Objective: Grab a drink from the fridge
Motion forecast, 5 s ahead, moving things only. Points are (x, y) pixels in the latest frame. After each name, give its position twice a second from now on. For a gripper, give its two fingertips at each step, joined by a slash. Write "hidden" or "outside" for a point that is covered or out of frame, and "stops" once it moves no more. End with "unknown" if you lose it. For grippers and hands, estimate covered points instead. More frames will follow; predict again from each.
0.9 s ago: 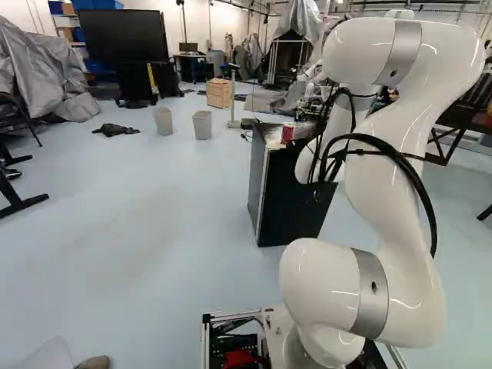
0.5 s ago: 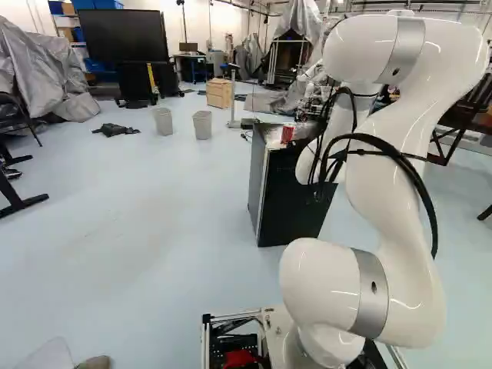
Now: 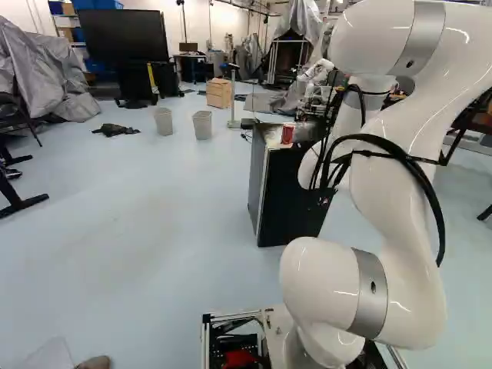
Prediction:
red soda can: (288, 134) (288, 134) (288, 134) (288, 134) (288, 134) (288, 134) (288, 134) (287, 134) (288, 128) (288, 123) (288, 122)
robot's right gripper: (283, 172)/(308, 169) (288, 161)/(316, 161) (285, 143)/(314, 144) (278, 134)/(306, 135) (272, 134)/(299, 135) (275, 137)/(300, 138) (275, 137)/(299, 137) (281, 136)/(290, 136) (282, 129)/(291, 129) (283, 124)/(292, 124) (282, 124)/(291, 124)

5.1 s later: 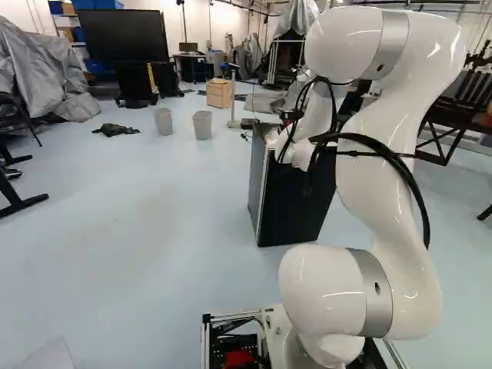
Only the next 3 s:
red soda can: (288, 121) (284, 121) (281, 126) (276, 136) (274, 147) (273, 153) (273, 157)
robot's right gripper: (281, 124)/(291, 124) (278, 125)/(288, 125) (272, 131)/(283, 131) (267, 142)/(279, 142) (265, 154)/(277, 154) (264, 162)/(276, 162) (264, 164)/(276, 164)

